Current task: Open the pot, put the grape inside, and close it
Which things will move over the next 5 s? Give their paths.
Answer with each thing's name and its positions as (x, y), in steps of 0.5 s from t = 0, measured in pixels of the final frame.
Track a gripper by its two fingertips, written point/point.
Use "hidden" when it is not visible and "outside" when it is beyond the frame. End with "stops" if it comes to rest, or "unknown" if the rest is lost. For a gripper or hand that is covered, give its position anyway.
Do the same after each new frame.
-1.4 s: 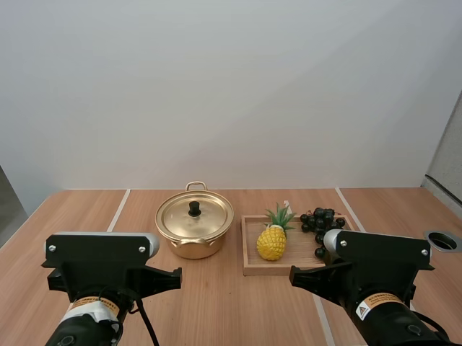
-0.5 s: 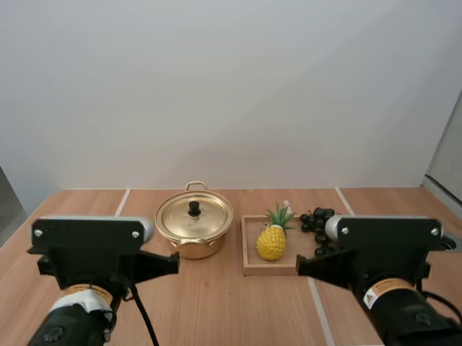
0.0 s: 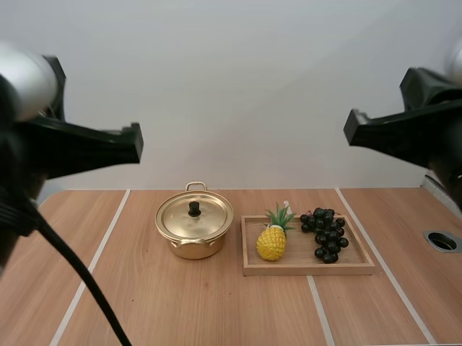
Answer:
robot's left gripper: (47, 70)/(47, 70) outside outside outside (132, 45)/(174, 67) (165, 130)/(192, 148) (193, 170)/(212, 191) (192, 187)/(209, 207) (193, 193)/(209, 211) (186, 194)/(203, 211) (188, 201)/(205, 217)
robot's right gripper: (410, 77)/(410, 77) outside outside (348, 8)/outside outside (350, 16)/(408, 3) (345, 42)/(401, 28) (344, 49)/(399, 35) (344, 56)/(398, 41) stops

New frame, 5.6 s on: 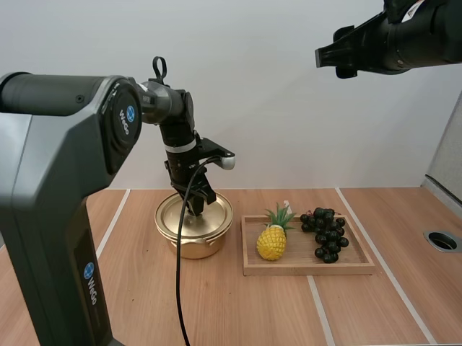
gold pot lid with black knob: (193, 214) (191, 141) hidden hidden hidden hidden hidden hidden hidden hidden hidden
bunch of dark grapes: (326, 233) (326, 233) (326, 233) (326, 233) (326, 233) (326, 233) (326, 233) (330, 234) (331, 234) (337, 210) (318, 165)
robot's left gripper: (193, 207)/(199, 213) (189, 130)/(198, 137) outside outside outside outside outside outside outside outside outside
robot's right gripper: (337, 55)/(390, 44) (335, 61)/(388, 48) (315, 131)/(355, 124) (322, 181)/(359, 179) (318, 204)/(351, 200) (314, 218)/(344, 213) (313, 225)/(341, 220) (313, 236)/(341, 230) (319, 236)/(335, 232) (323, 212)/(337, 209) (315, 144)/(330, 139)

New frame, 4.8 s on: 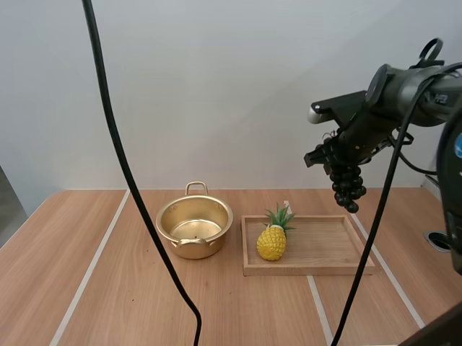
bunch of dark grapes: (344, 174) (280, 152) (222, 141) (190, 172) (190, 187) (192, 203) (195, 211) (195, 218) (195, 222) stops
robot's right gripper: (327, 171)/(342, 167) (269, 125)/(283, 119) (201, 136)/(214, 129) (174, 170)/(186, 164) (177, 186)/(187, 179) (179, 205)/(189, 198) (184, 217)/(193, 210) (192, 232)/(200, 224) (192, 237)/(199, 230) (186, 245)/(203, 229) (183, 238)/(204, 219)

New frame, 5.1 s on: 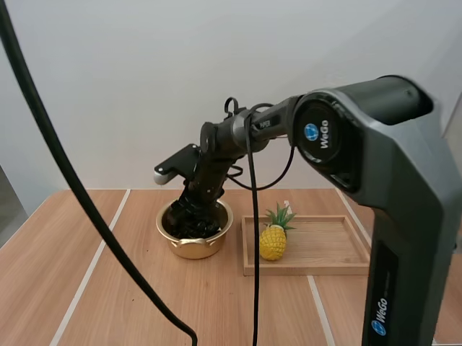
gold pot lid with black knob: hidden hidden hidden hidden hidden (175, 111) (179, 155) (184, 192) (188, 205) (196, 208) (195, 210)
robot's left gripper: outside outside outside outside outside (164, 41)/(177, 49) (178, 151)/(186, 159) (183, 182)/(190, 189) (187, 196)/(193, 202) (196, 199)/(202, 205) (192, 200)/(198, 207)
robot's right gripper: (181, 226)/(203, 207) (194, 143)/(223, 127) (296, 40)/(342, 28) outside outside outside outside outside outside stops

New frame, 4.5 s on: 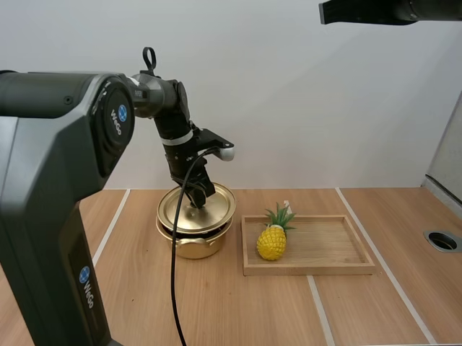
robot's left gripper: (196, 199)/(202, 205) (192, 200)/(198, 207) (193, 206)/(198, 212) (191, 202)/(207, 217) (189, 171)/(209, 186) (167, 41)/(201, 60) outside outside outside outside (76, 65)/(76, 65)
robot's right gripper: outside outside outside outside outside outside outside outside outside outside (406, 93)/(406, 93)

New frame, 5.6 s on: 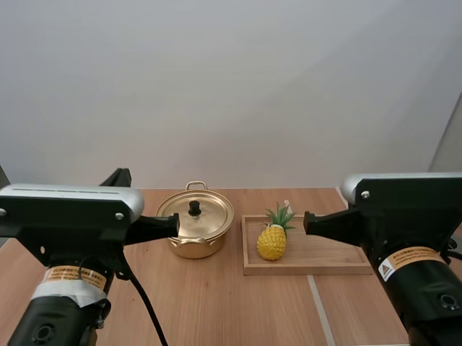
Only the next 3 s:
robot's left gripper: (122, 175)/(122, 175) (131, 231)/(131, 231) (130, 247)/(130, 247) stops
robot's right gripper: (354, 185)/(354, 185) (341, 241)/(341, 241) (343, 255)/(343, 255) (344, 257)/(344, 257) (340, 257)/(340, 257) (333, 258)/(333, 258) (332, 258)/(332, 258)

